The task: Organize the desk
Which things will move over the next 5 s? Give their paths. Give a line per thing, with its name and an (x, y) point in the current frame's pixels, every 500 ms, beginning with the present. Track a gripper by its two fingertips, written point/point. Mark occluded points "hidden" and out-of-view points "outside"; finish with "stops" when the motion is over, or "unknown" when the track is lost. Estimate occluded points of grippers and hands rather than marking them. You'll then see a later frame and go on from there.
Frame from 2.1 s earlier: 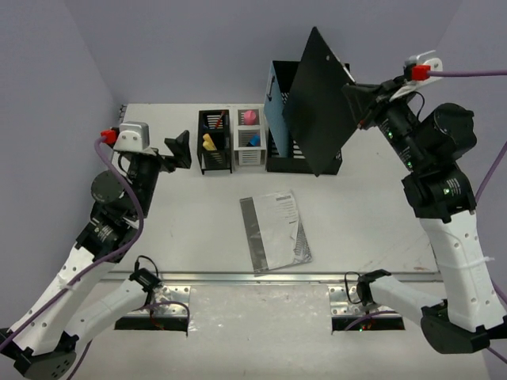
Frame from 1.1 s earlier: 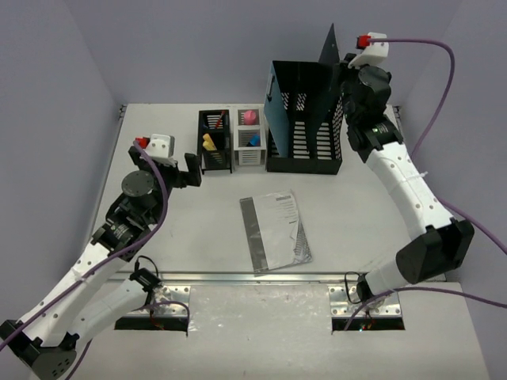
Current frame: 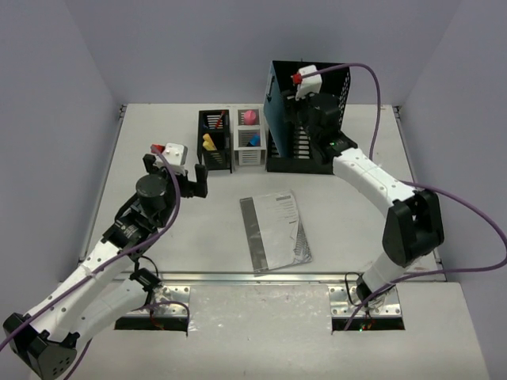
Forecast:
white and grey booklet: (275, 232) (275, 232) (275, 232) (275, 232) (276, 232) (280, 233) (277, 237) (276, 231) (274, 226) (276, 225) (282, 217)
robot's left gripper: (174, 162)/(205, 170) (214, 193)/(222, 222) (238, 223)/(228, 248) (252, 232)/(239, 253) (265, 237)/(251, 255) (272, 239)/(259, 256) (265, 246)/(251, 264) (252, 223)/(247, 251) (248, 245)/(239, 271) (263, 218)/(262, 244) (282, 215)/(282, 219)
robot's right gripper: (284, 98)/(301, 93) (293, 168)/(303, 145) (317, 236)/(313, 216) (313, 247)/(308, 225) (311, 245)/(306, 225) (306, 246)/(300, 230) (300, 252)/(300, 252) (299, 236)/(299, 235) (298, 229)/(298, 228) (299, 231)/(299, 230) (302, 225)/(302, 224)

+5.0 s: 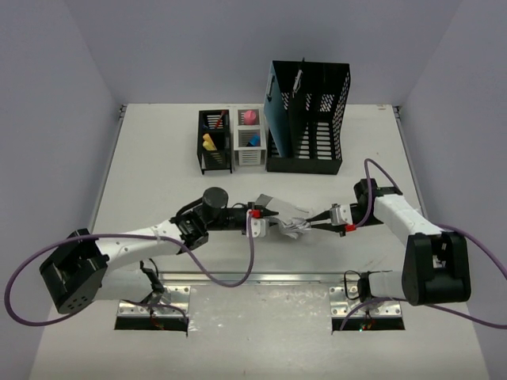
white and grey booklet: (282, 217) (290, 215) (280, 204) (272, 186) (264, 167) (256, 161) (260, 161) (264, 161) (267, 164) (281, 139) (309, 90)
robot's left gripper: (280, 217)/(280, 222) (283, 209)/(283, 213) (272, 190)/(273, 191) (248, 160)/(249, 161) (248, 155)/(249, 155) (241, 148)/(242, 148) (243, 150)/(244, 149) (245, 152)/(246, 152) (238, 152)/(251, 141) (219, 137)/(240, 119) (212, 134)/(237, 122)
robot's right gripper: (302, 225)/(302, 224) (303, 231)/(300, 208) (311, 188)/(317, 164) (305, 172)/(320, 154) (262, 209)/(268, 193) (233, 198)/(244, 179) (236, 178)/(245, 164) (254, 184)/(261, 173) (260, 170)/(260, 169) (291, 163)/(292, 162) (324, 97)/(325, 97)

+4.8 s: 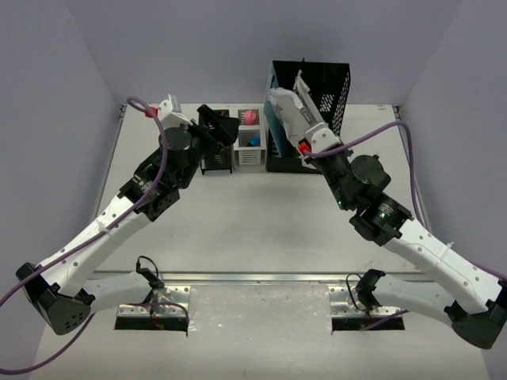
white and grey booklet: (296, 113) (337, 41) (350, 21) (353, 22) (348, 28) (341, 37) (337, 47) (334, 43) (328, 41) (332, 40) (341, 43)
robot's right gripper: (315, 128)/(316, 127) (352, 33)/(354, 32) (357, 2)/(359, 2) (360, 20)/(361, 20) (350, 22)/(352, 22) (341, 23)/(342, 23) (336, 34)/(337, 34) (333, 33)/(334, 33) (331, 20)/(332, 20) (335, 20)/(336, 20) (351, 19)/(352, 18)

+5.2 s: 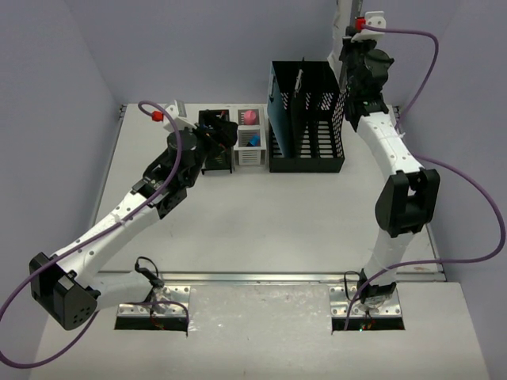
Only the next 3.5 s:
white and grey booklet: (344, 45) (343, 49) (342, 53) (339, 89) (334, 110) (331, 112) (330, 116) (330, 116)
robot's left gripper: (210, 136)/(234, 124) (210, 136)/(234, 124) (210, 137)/(235, 125) (211, 137)/(235, 125) (211, 137)/(235, 125) (213, 139)/(237, 127) (210, 139)/(236, 130) (204, 161)/(231, 170)
robot's right gripper: (349, 24)/(350, 24) (349, 38)/(350, 38) (348, 57)/(349, 57) (341, 101)/(342, 101) (338, 107)/(339, 107) (333, 108)/(334, 107) (318, 108)/(342, 103) (328, 147)/(356, 132)

